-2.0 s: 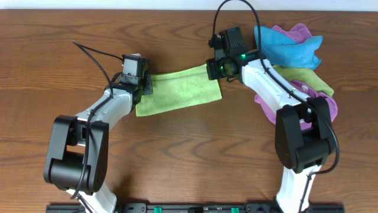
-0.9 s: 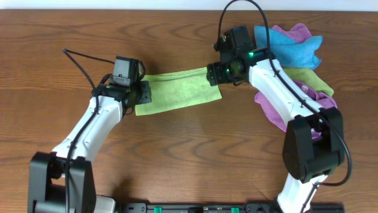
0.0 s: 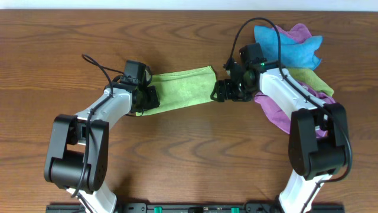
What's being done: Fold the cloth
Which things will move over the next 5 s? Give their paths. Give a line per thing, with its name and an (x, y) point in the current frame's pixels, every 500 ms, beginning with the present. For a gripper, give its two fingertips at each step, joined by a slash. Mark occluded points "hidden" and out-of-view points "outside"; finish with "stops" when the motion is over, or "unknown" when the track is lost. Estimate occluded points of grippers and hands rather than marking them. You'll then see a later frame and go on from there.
light green cloth: (177, 91) (178, 92) (178, 94) (178, 94) (178, 95) (177, 96) (176, 96) (176, 98) (178, 101) stops
robot's left gripper: (152, 103)/(159, 101) (155, 105)/(161, 104) (155, 112)/(160, 110) (155, 113)/(160, 111) (154, 115)/(160, 114) (154, 115)/(159, 114) (154, 116)/(159, 115) (155, 116)/(159, 115) (148, 105)/(152, 104) (149, 108)/(152, 108) (152, 108)/(154, 107)
robot's right gripper: (212, 98)/(229, 98) (208, 100)/(224, 102) (205, 85)/(220, 88) (202, 82)/(215, 86) (202, 78)/(215, 82) (202, 78)/(215, 82) (205, 84)/(205, 84) (209, 90)/(209, 90) (212, 92)/(212, 92) (213, 86)/(213, 86) (205, 83)/(205, 83)

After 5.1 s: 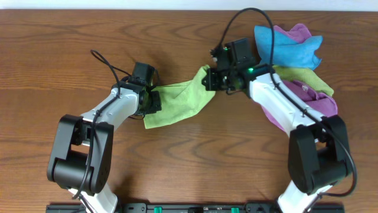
light green cloth: (179, 101) (178, 102) (176, 103) (174, 104) (171, 105) stops
robot's left gripper: (153, 107)/(155, 107) (158, 106)/(160, 106) (160, 106)/(162, 105) (127, 95)/(130, 94) (113, 125)/(121, 123) (113, 126)/(122, 124) (110, 126)/(121, 123) (105, 126)/(117, 122) (105, 126)/(117, 123) (105, 127)/(121, 123) (125, 127)/(145, 120)
robot's right gripper: (201, 82)/(201, 82) (182, 93)/(182, 93) (183, 93)/(183, 93) (175, 97)/(175, 97) (168, 102)/(168, 102) (161, 105)/(161, 105) (136, 117)/(147, 112) (158, 102)/(158, 102) (165, 118)/(165, 118) (161, 119)/(166, 117) (186, 99)/(186, 99)

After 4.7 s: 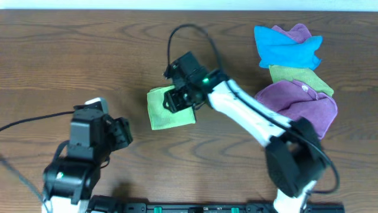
light green cloth: (171, 106) (171, 106) (171, 106) (171, 106) (169, 107) (168, 110) (133, 64) (109, 44) (86, 27) (76, 21) (85, 34)
robot's left gripper: (110, 127)/(129, 122) (132, 126)/(151, 118) (142, 120)/(159, 111) (147, 112)/(162, 102) (151, 111)/(163, 102) (158, 113)/(159, 113) (128, 61)/(128, 61) (72, 46)/(72, 46) (66, 25)/(66, 25) (86, 39)/(86, 38) (87, 49)/(89, 29)
robot's right gripper: (165, 106)/(176, 102) (192, 98)/(192, 98) (194, 103)/(194, 103) (191, 105)/(191, 105) (182, 104)/(182, 104) (187, 109)/(187, 109) (201, 81)/(201, 81) (207, 73)/(207, 73) (208, 70)/(208, 70) stops

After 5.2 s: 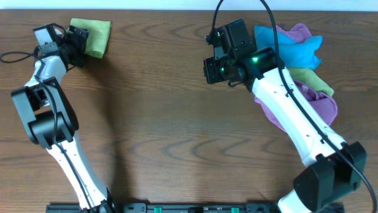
robot's left gripper: (85, 55)/(89, 34) (71, 72)/(83, 50) (52, 76)/(82, 58) (47, 158)/(86, 146) (52, 173)/(90, 161) (49, 169)/(87, 157) (80, 129)/(111, 120) (91, 138)/(117, 130) (93, 140)/(118, 132) (91, 138)/(120, 134) (91, 138)/(120, 134)
robot's right gripper: (207, 71)/(210, 70) (199, 73)/(221, 69) (220, 82)/(253, 67) (272, 144)/(311, 124) (274, 155)/(312, 135) stops

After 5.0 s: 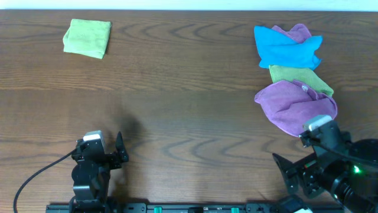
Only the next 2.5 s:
robot's right gripper: (274, 155)/(313, 134) (285, 137)/(328, 130) (261, 136)/(293, 130) (258, 140)/(289, 135) stops

